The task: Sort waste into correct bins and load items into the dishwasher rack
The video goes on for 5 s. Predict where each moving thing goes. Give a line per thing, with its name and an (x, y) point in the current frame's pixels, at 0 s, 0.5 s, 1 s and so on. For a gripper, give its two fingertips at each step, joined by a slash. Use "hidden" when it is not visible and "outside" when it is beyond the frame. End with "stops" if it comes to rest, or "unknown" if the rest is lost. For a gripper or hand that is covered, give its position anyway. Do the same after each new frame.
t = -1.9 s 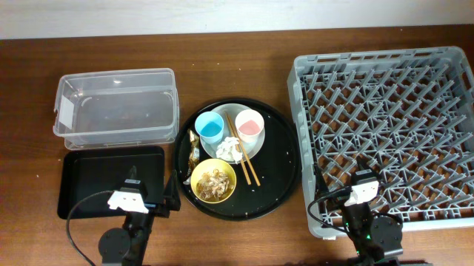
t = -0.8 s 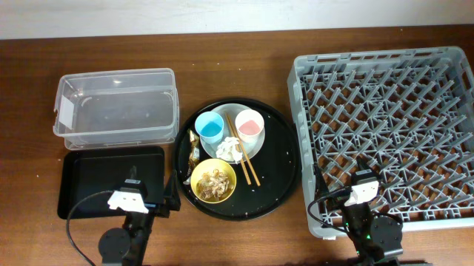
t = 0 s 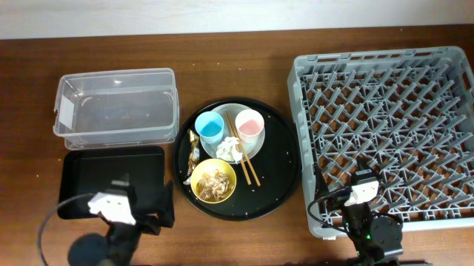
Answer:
gold foil wrapper: (193, 156) (193, 156) (193, 156) (193, 159) (173, 151) (128, 128) (115, 122) stops
crumpled white tissue: (229, 149) (229, 149) (229, 149) (229, 149) (229, 149) (229, 149) (229, 149) (229, 149) hidden (221, 160) hidden
robot's left gripper: (129, 175)/(170, 181) (162, 167)/(181, 165) (181, 157)/(198, 157) (189, 161)/(197, 161) (183, 137)/(183, 137) (115, 108)/(123, 103) (156, 119)/(173, 115) (210, 150)/(235, 154) (217, 153)/(239, 156) (230, 147)/(230, 147) (164, 113)/(164, 113)

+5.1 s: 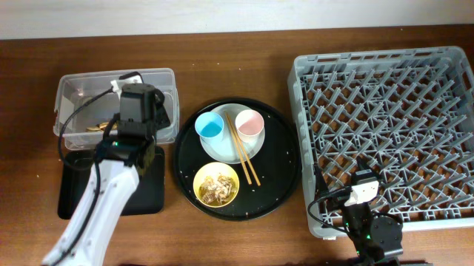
yellow bowl: (216, 185) (216, 185) (216, 185) (216, 185) (216, 185) (216, 185) (215, 185) (212, 183) (211, 183) (201, 178) (202, 178)
robot's left gripper: (146, 106)/(146, 106) (136, 109)/(159, 101) (213, 182)/(228, 185) (232, 200)/(244, 203) (235, 192)/(243, 195) (233, 186)/(240, 188) (234, 191)/(239, 192) (234, 186)/(240, 188) (228, 193)/(234, 194) (216, 181)/(223, 182) (222, 167)/(231, 166)

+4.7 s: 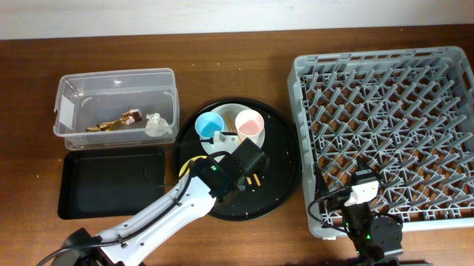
yellow bowl: (201, 178) (203, 178) (204, 179) (202, 181) (200, 183) (201, 180) (202, 180) (199, 182) (143, 171) (114, 169) (111, 160)
food scraps: hidden hidden hidden hidden (202, 187) (202, 184) (202, 185) (199, 186) (139, 176) (109, 176) (109, 183)
robot's left gripper: (218, 171)/(227, 171) (214, 168)/(222, 166) (221, 178)/(225, 177) (217, 190)/(222, 190) (220, 179)/(228, 179) (223, 180)/(225, 180) (222, 182)/(222, 182) (225, 183)/(225, 183) (158, 162)/(158, 162) (116, 161)/(116, 161) (102, 155)/(102, 155)

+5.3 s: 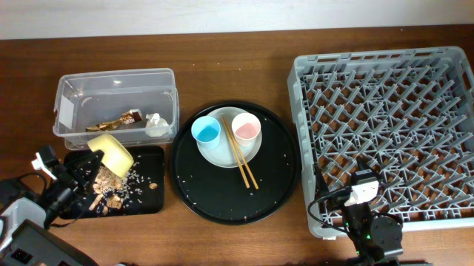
yellow bowl: (111, 155) (114, 156) (122, 157) (188, 168) (205, 185) (212, 191) stops
blue cup: (206, 132) (206, 132) (206, 132) (206, 132) (207, 130) (207, 130) (207, 130) (207, 130) (210, 133) (214, 136) (216, 134)
robot's left gripper: (103, 153)/(103, 153) (104, 154)/(104, 154) (112, 153)/(112, 153) (197, 162)/(197, 162) (228, 192)/(228, 192) (215, 192)/(232, 193) (194, 154)/(214, 152) (191, 138)/(211, 135) (183, 131)/(201, 124) (200, 138)/(205, 136) (203, 137)/(203, 137)

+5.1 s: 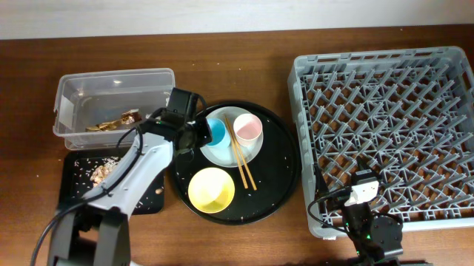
blue cup: (216, 134) (218, 98) (226, 105) (242, 115) (253, 123) (260, 128) (264, 117) (282, 101) (309, 104) (335, 107) (338, 111)
robot's left gripper: (203, 137)/(203, 137) (193, 99)/(193, 99) (203, 103)/(203, 103) (227, 115)/(227, 115) (243, 124)/(243, 124) (245, 124)/(245, 124) (224, 113)/(232, 112) (182, 99)/(191, 94) (164, 121)/(179, 112) (158, 125)/(178, 113) (166, 129)/(181, 121)
robot's right gripper: (317, 167)/(355, 159) (309, 171)/(342, 158) (281, 155)/(296, 122) (275, 158)/(269, 120) (270, 153)/(266, 124) (269, 144)/(267, 125) (268, 137)/(267, 118) (298, 96)/(310, 93) (336, 94)/(354, 93) (341, 107)/(356, 108) (339, 96)/(372, 98)

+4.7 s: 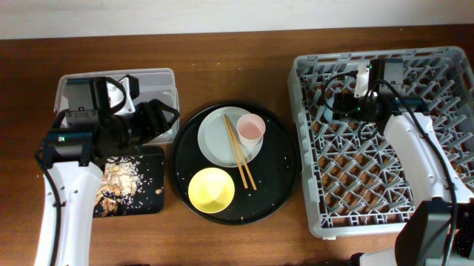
pink cup: (251, 129) (251, 129) (251, 129) (246, 119) (240, 108) (245, 100) (254, 108) (255, 111) (259, 112) (259, 105) (270, 95)
pale grey plate: (230, 137) (230, 137) (230, 137) (235, 136) (240, 134) stops
robot's left gripper: (158, 125)/(178, 114) (190, 126)/(208, 122) (228, 130)/(244, 128) (239, 132)/(246, 131) (227, 113)/(227, 113) (222, 96)/(222, 96) (243, 110)/(243, 110) (243, 109)/(243, 109) (251, 114)/(251, 114) (253, 115)/(253, 115) (202, 97)/(214, 90)
robot's right gripper: (334, 107)/(360, 109) (339, 95)/(375, 97) (335, 107)/(370, 110) (334, 109)/(370, 112) (328, 101)/(362, 100) (294, 122)/(301, 97) (276, 129)/(283, 101) (264, 129)/(267, 110) (263, 130)/(266, 108) (262, 118)/(265, 99) (270, 105)/(281, 93)

